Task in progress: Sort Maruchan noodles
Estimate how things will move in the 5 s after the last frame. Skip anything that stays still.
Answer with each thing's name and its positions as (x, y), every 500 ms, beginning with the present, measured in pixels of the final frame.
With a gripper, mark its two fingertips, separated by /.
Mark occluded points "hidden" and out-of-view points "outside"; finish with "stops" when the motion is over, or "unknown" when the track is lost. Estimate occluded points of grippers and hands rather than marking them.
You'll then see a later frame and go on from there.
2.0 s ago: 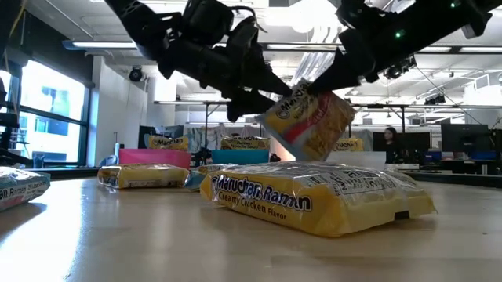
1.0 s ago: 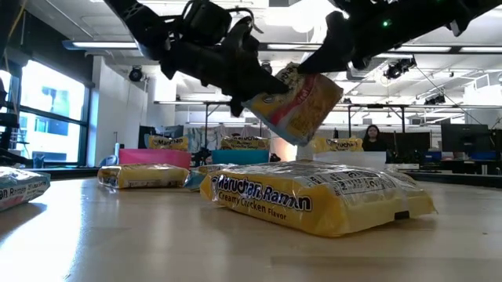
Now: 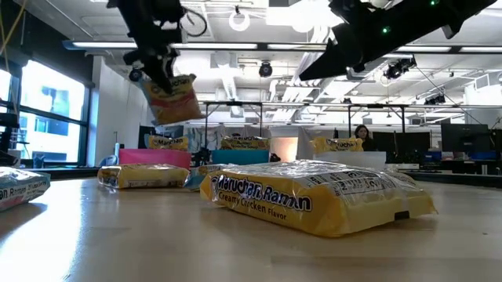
yellow ramen packet with red stripe and blue edge: (172, 99) (160, 131) (163, 150) (163, 151) (162, 152) stops
yellow creamy chicken ramen packet: (144, 176) (144, 176) (144, 176) (144, 176) (144, 176) (144, 176) (144, 176) (144, 176) (144, 176) (128, 176) (100, 176)
robot's left gripper: (173, 91)/(170, 92) (163, 122)/(160, 122) (168, 140)/(166, 141) (167, 141)/(163, 143) (167, 139)/(163, 141) (164, 137)/(161, 140) (170, 115)/(169, 117) (166, 127)/(167, 125) (162, 143)/(162, 139) (156, 172)/(157, 170) (92, 159)/(92, 159)
robot's right gripper: (300, 78)/(301, 78) (302, 82)/(302, 82) (302, 83)/(302, 83) (302, 83)/(302, 83) (302, 83)/(302, 83) (302, 83)/(302, 83) (302, 84)/(302, 84) (308, 102)/(308, 102) stops

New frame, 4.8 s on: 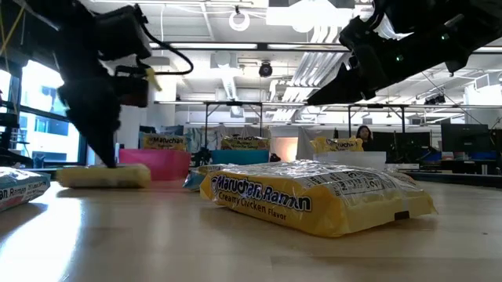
yellow creamy chicken ramen packet: (104, 176) (96, 175) (100, 175) (107, 174) (116, 172) (142, 163) (170, 153) (184, 140) (193, 127) (202, 118) (209, 109)
robot's left gripper: (112, 167)/(112, 166) (70, 157)/(72, 155) (35, 171)/(48, 170) (52, 190)/(56, 192) (79, 176)/(79, 176) (111, 153)/(111, 153) (142, 133)/(142, 133) (177, 107)/(177, 107) (193, 92)/(193, 92) (202, 82)/(202, 82) (209, 71)/(209, 71)
robot's right gripper: (308, 103)/(308, 103) (308, 103)/(308, 103) (308, 103)/(308, 103) (308, 103)/(308, 103) (308, 103)/(308, 103) (305, 96)/(305, 96) (303, 99)/(304, 100) (288, 68)/(288, 82) (248, 91)/(245, 97) (226, 85)/(219, 92) (230, 92)/(218, 101)

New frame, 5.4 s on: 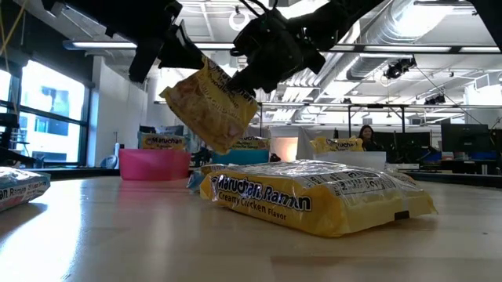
yellow creamy chicken ramen packet: (210, 104) (209, 101) (255, 83) (326, 108) (344, 135) (345, 146) (344, 153) stops
robot's left gripper: (212, 66)/(212, 66) (212, 60)/(212, 62) (207, 61)/(207, 60) (196, 70)/(196, 70) (196, 71)/(196, 71) (196, 71)/(196, 71) (196, 71)/(196, 71) (195, 83)/(195, 83) (195, 86)/(195, 86) (195, 87)/(195, 87) (206, 123)/(206, 122)
robot's right gripper: (228, 86)/(219, 97) (223, 97)/(220, 101) (263, 79)/(261, 81) (327, 103)/(326, 104) (344, 130)/(343, 130) (347, 141)/(346, 141) (346, 151)/(343, 150) (347, 151)/(342, 148) (344, 133)/(341, 131) (346, 117)/(346, 117) (326, 117)/(326, 117)

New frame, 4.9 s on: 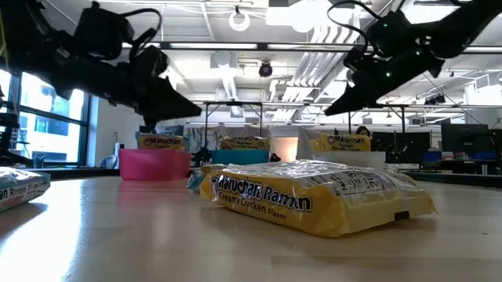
yellow ramen packet with red stripe and blue edge: (232, 178) (232, 178) (239, 177) (246, 161) (253, 117) (250, 69) (239, 27) (225, 2) (225, 1) (227, 8) (226, 9)
robot's left gripper: (202, 113)/(202, 112) (201, 163)/(201, 161) (206, 185)/(209, 185) (219, 164)/(219, 164) (240, 91)/(240, 91) (233, 43)/(233, 43) outside outside outside outside outside
robot's right gripper: (325, 114)/(325, 114) (324, 117)/(324, 117) (324, 116)/(324, 116) (323, 113)/(322, 115) (301, 105)/(296, 109) (298, 95)/(295, 101) (275, 51)/(270, 64) (239, 22)/(237, 36) (241, 26)/(242, 36) (246, 30)/(248, 38) (234, 27)/(237, 36)

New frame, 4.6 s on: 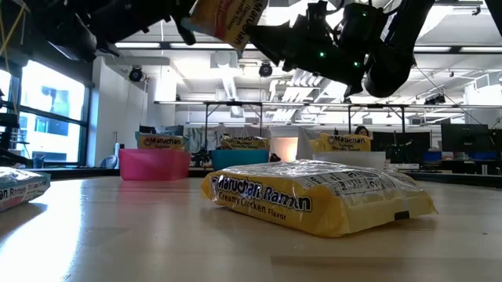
yellow ramen packet with red stripe and blue edge: (227, 9) (225, 8) (224, 8) (223, 9) (222, 9) (226, 23) (233, 45) (241, 67) (242, 97) (237, 103) (233, 106)
robot's left gripper: outside outside outside outside outside outside outside (196, 43)/(195, 32) (196, 71)/(197, 59) (216, 81)/(216, 69) (228, 94)/(229, 86)
robot's right gripper: (246, 29)/(249, 38) (229, 24)/(232, 32) (229, 17)/(232, 24) (237, 20)/(238, 27) (238, 17)/(238, 24) (224, 13)/(225, 21) (224, 29)/(225, 32) (245, 66)/(245, 69) (250, 104)/(250, 107) (243, 105)/(242, 107) (241, 103)/(240, 106)

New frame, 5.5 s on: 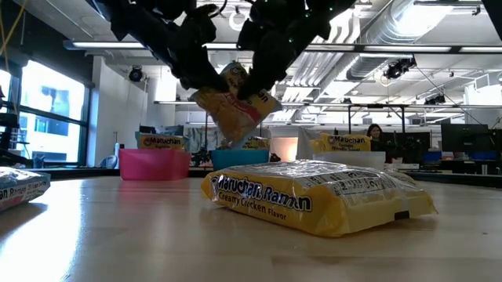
yellow ramen packet with red stripe and blue edge: (235, 104) (228, 90) (232, 38) (234, 18) (233, 17) (234, 18) (236, 27) (237, 44) (239, 60) stops
robot's left gripper: (226, 93)/(227, 90) (217, 81)/(217, 77) (217, 35)/(217, 29) (221, 16)/(222, 9) (221, 16)/(222, 10) (221, 19)/(222, 10) (198, 44)/(200, 30) (185, 43)/(187, 32) (197, 48)/(199, 37) (205, 53)/(205, 39) (207, 42)/(207, 27)
robot's right gripper: (240, 98)/(239, 101) (281, 60)/(278, 66) (282, 35)/(280, 52) (265, 6)/(259, 31) (240, 0)/(236, 25) (240, 12)/(239, 21) (246, 22)/(244, 30) (246, 51)/(244, 56) (246, 54)/(244, 59) stops

